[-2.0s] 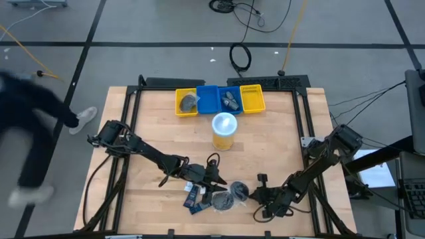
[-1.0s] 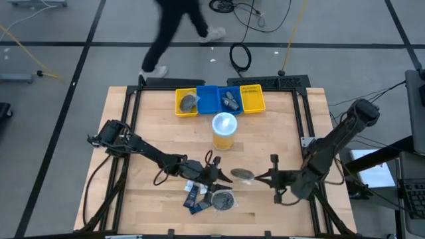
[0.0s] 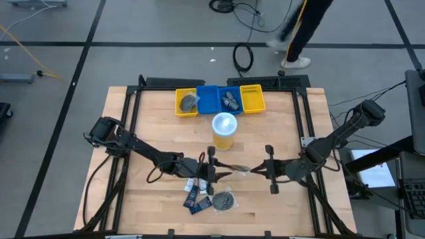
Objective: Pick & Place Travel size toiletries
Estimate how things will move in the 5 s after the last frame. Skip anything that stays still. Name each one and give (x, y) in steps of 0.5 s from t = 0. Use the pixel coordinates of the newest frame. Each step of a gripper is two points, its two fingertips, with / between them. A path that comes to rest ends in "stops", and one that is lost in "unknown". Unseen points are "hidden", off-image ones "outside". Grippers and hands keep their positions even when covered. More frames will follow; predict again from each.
gray round pad in clear wrapper: (240, 169) (237, 166) (237, 167) (236, 167) (236, 168) (235, 168) (232, 161) (221, 130) (209, 106) (198, 96) (192, 98)
robot's left gripper: (232, 167)/(232, 173) (232, 166)/(231, 171) (230, 158)/(231, 167) (232, 161)/(232, 171) (232, 163)/(232, 170) (232, 166)/(232, 167) (228, 160)/(228, 161) (214, 132)/(214, 134) (201, 106)/(202, 107) (190, 98)/(190, 99) (186, 101)/(186, 101)
robot's right gripper: (251, 171)/(251, 171) (248, 170)/(248, 170) (248, 171)/(248, 171) (247, 171)/(247, 171) (247, 171)/(247, 171) (247, 171)/(247, 170) (246, 169)/(246, 160) (246, 166)/(246, 155) stops

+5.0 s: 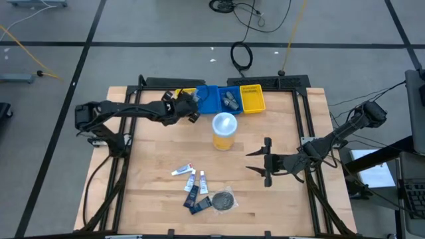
robot's left gripper: (186, 101)/(186, 101) (183, 103)/(184, 104) (180, 100)/(186, 104) (186, 97)/(192, 101) (184, 104)/(190, 108) (191, 138)/(194, 145) (188, 161)/(190, 168) (176, 169)/(179, 176) (170, 169)/(173, 176) (172, 170)/(174, 176) (172, 175)/(172, 176)

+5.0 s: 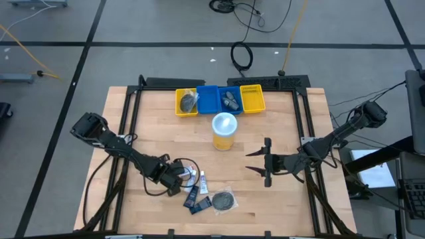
white and blue toothpaste tube: (183, 172) (183, 164) (185, 146) (188, 117) (197, 94) (207, 88) (207, 89) (207, 90) (206, 95) (205, 101) (205, 102)
robot's left gripper: (172, 175)/(172, 176) (172, 168)/(172, 170) (176, 150)/(176, 151) (180, 124)/(181, 125) (191, 101)/(192, 102) (204, 96)/(205, 97) (204, 99)/(205, 99) (203, 99)/(205, 100) (203, 98)/(206, 100) (203, 95)/(207, 98) (196, 121)/(200, 125)

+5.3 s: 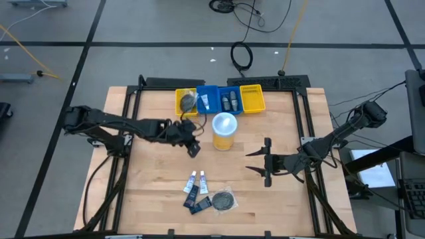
white and purple toothpaste tube: (190, 183) (190, 183) (190, 183) (189, 181) (187, 179) (186, 177) hidden hidden hidden hidden (205, 98)
robot's left gripper: (196, 137)/(199, 141) (195, 160)/(198, 164) (194, 170)/(197, 174) (194, 172)/(197, 175) (195, 174)/(196, 175) (196, 168)/(197, 169) (198, 138)/(199, 139) (202, 110)/(203, 111) (205, 90)/(206, 91) (207, 83)/(208, 83) (208, 86)/(209, 86)

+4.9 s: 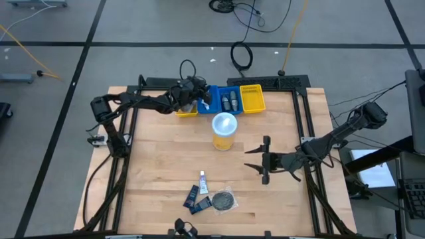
white and purple toothpaste tube: (205, 98) (209, 102) (213, 102) stops
white and purple toothpaste tube: (203, 183) (203, 183) (203, 183) (203, 183) (203, 183) (203, 183) (203, 185) (202, 189) (198, 199) stops
robot's left gripper: (208, 85)/(209, 86) (206, 85)/(210, 88) (208, 96)/(213, 100) (207, 129)/(210, 133) (204, 153)/(208, 157) (199, 166)/(204, 169) (200, 171)/(205, 175) (200, 176)/(203, 178) (201, 178)/(201, 178) (204, 180)/(204, 180) (199, 187)/(198, 192)

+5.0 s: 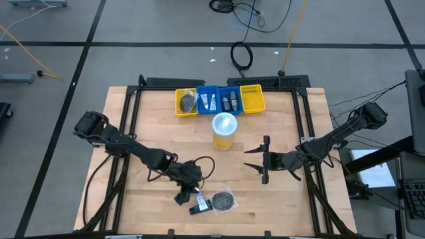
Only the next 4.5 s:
white and purple toothpaste tube: (201, 200) (201, 200) (201, 200) (205, 201) (208, 200) (209, 199) (208, 198) (207, 197) (208, 166) (209, 135)
robot's left gripper: (199, 187)/(198, 192) (199, 188)/(197, 196) (199, 187)/(196, 195) (199, 185)/(197, 193) (199, 187)/(196, 195) (201, 191)/(198, 199) (196, 193)/(194, 197) (198, 193)/(197, 194) (203, 172)/(202, 174) (200, 138)/(200, 140)

